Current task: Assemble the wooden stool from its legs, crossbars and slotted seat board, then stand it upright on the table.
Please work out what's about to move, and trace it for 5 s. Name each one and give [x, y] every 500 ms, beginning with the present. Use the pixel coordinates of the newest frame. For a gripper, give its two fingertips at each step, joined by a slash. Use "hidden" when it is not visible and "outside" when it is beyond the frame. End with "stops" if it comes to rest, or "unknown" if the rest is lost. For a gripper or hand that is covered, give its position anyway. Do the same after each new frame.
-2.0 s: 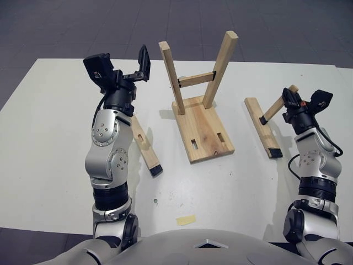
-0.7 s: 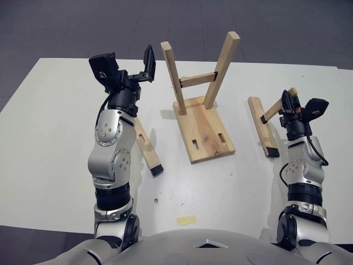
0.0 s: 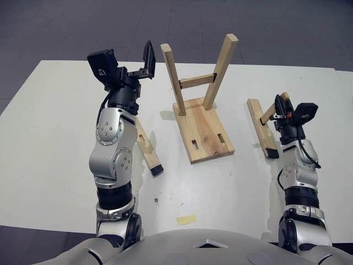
left gripper: [149, 40]/[112, 49] [148, 37]/[111, 46] [148, 35]/[111, 44] [145, 34]/[107, 45] [138, 37]/[101, 48] [142, 51]/[105, 58] [144, 57]/[109, 61] [147, 59]/[111, 63] [147, 60]/[112, 63] [144, 60]/[108, 65] [139, 60]/[104, 67]
right gripper: [277, 94]/[288, 98] [277, 92]/[288, 95] [267, 99]/[280, 101] [279, 53]/[309, 53] [286, 7]/[329, 7] [274, 31]/[316, 32] [266, 45]/[308, 46] [268, 45]/[310, 45] [268, 60]/[307, 59] [262, 85]/[297, 81] [255, 111]/[285, 105]

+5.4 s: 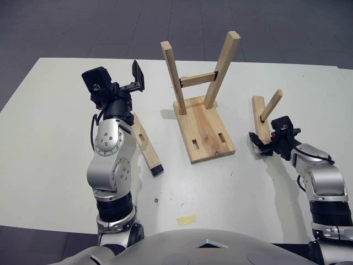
wooden stool seat with two legs and crossbar: [202, 106] [202, 106] [202, 106] [202, 106] [202, 106] [202, 106] [202, 106] [202, 106] [202, 106] [198, 105] [192, 101]
wooden leg with attached crossbar: [265, 120] [258, 122] [283, 89] [281, 35] [247, 47] [235, 55] [225, 60] [202, 69] [192, 85] [186, 92] [173, 91]
left gripper: [135, 60]/[100, 69] [139, 58]/[104, 65] [137, 58]/[102, 64] [213, 12]/[176, 13] [224, 0]/[188, 0] [222, 4]/[195, 3] [215, 18]/[196, 16] [194, 36]/[179, 34] [186, 56]/[171, 54] [180, 65]/[166, 64] [167, 66]/[153, 66]
right gripper: [249, 132]/[275, 124] [253, 136]/[268, 129] [270, 109]/[286, 106] [260, 62]/[280, 52] [230, 86]/[247, 70] [222, 94]/[238, 77] [220, 100]/[235, 80] [237, 129]/[249, 103] [238, 151]/[246, 124] [220, 157]/[227, 131] [204, 154]/[214, 132]

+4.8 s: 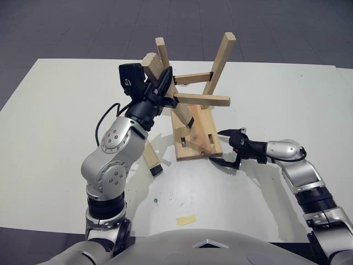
wooden stool seat with two legs and crossbar: [194, 104] [189, 96] [188, 94] [186, 92] [184, 91] [182, 91] [183, 91] [186, 88] stops
wooden leg with attached crossbar: [177, 92] [168, 89] [165, 93] [162, 96] [159, 99] [157, 102] [161, 100] [163, 97] [158, 94] stops
left gripper: [171, 66]/[158, 66] [161, 65]/[147, 66] [156, 69]/[143, 70] [152, 73]/[139, 74] [148, 77]/[136, 78] [147, 81]/[134, 82] [154, 79]/[141, 79] [157, 77]/[143, 77] [157, 86]/[140, 86] [157, 48]/[125, 49] [147, 0]/[100, 0]
right gripper: [209, 158]/[217, 133] [195, 149]/[210, 130] [191, 145]/[206, 127] [187, 141]/[203, 124] [183, 137]/[200, 121] [195, 117]/[222, 104] [199, 111]/[226, 100] [201, 108]/[227, 96] [201, 104]/[227, 93] stops

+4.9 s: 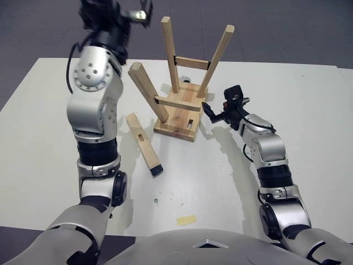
wooden leg with slot: [145, 144] [145, 144] [145, 144] [145, 144] [136, 146] [91, 132] [107, 50] [137, 35] [156, 41] [163, 46] [170, 51]
left gripper: [149, 0]/[102, 0] [141, 0]/[92, 0] [146, 95]/[113, 95] [147, 134]/[124, 131] [143, 140]/[127, 135] [99, 127]/[83, 126] [127, 29]/[95, 25] [157, 22]/[126, 9] [175, 37]/[147, 21] [181, 46]/[153, 27] [192, 55]/[157, 25]
right gripper: [202, 102]/[229, 92] [202, 104]/[229, 94] [214, 103]/[243, 97] [216, 99]/[247, 95] [215, 90]/[247, 86] [228, 75]/[261, 72] [198, 14]/[222, 14] [183, 0]/[206, 0] [178, 0]/[200, 0] [180, 0]/[199, 0] [184, 0]/[201, 0]

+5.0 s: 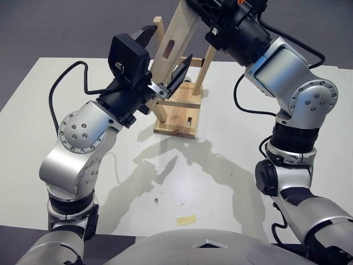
wooden stool seat with two legs and crossbar: [183, 85] [183, 85] [183, 85] [183, 85] [187, 85] [188, 85] [189, 85] [189, 85] [188, 86] [188, 86] [197, 87]
wooden leg with attached crossbar: [157, 94] [157, 94] [157, 94] [159, 94] [169, 97] [174, 98] [175, 98] [175, 98] [177, 99] [178, 99] [190, 100]
wooden leg with slot: [170, 51] [277, 30] [239, 78] [223, 95] [233, 99] [241, 101] [241, 96] [238, 94] [232, 88] [241, 96] [252, 94]
left gripper: [192, 55]/[157, 25] [9, 10]/[0, 23] [150, 115]/[122, 110] [151, 115]/[125, 111] [144, 103]/[115, 102] [146, 105]/[117, 104] [148, 102]/[118, 102] [147, 91]/[115, 92] [145, 83]/[111, 85] [143, 67]/[108, 72] [139, 59]/[103, 65]
right gripper: [184, 0]/[201, 0] [315, 0]/[332, 0] [256, 47]/[269, 50] [240, 67]/[253, 71] [254, 73]/[265, 78] [264, 78]/[275, 82] [263, 71]/[273, 76] [255, 68]/[268, 73] [242, 60]/[256, 64] [259, 72]/[272, 76] [270, 69]/[283, 73]

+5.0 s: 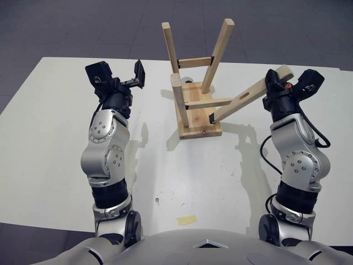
wooden leg with attached crossbar: [190, 100] [195, 101] [195, 101] [195, 101] [195, 101] [197, 98] [199, 99] [196, 98] stops
wooden leg with slot: [252, 94] [253, 91] [253, 82] [254, 88] [251, 90] [249, 87] [245, 91] [241, 90] [238, 89] stops
left gripper: [139, 59]/[103, 65] [140, 57]/[103, 63] [140, 57]/[103, 63] [140, 58]/[104, 63] [140, 57]/[104, 63] [141, 57]/[104, 63] [161, 64]/[125, 63] [175, 77]/[141, 70] [171, 59]/[137, 57] [163, 43]/[128, 46] [155, 40]/[120, 47]
right gripper: [270, 69]/[283, 73] [269, 63]/[282, 68] [269, 52]/[283, 57] [269, 59]/[282, 63] [264, 62]/[278, 66] [259, 60]/[274, 64] [252, 69]/[267, 72] [245, 69]/[261, 72] [239, 68]/[255, 71] [240, 61]/[259, 62] [249, 46]/[276, 44]

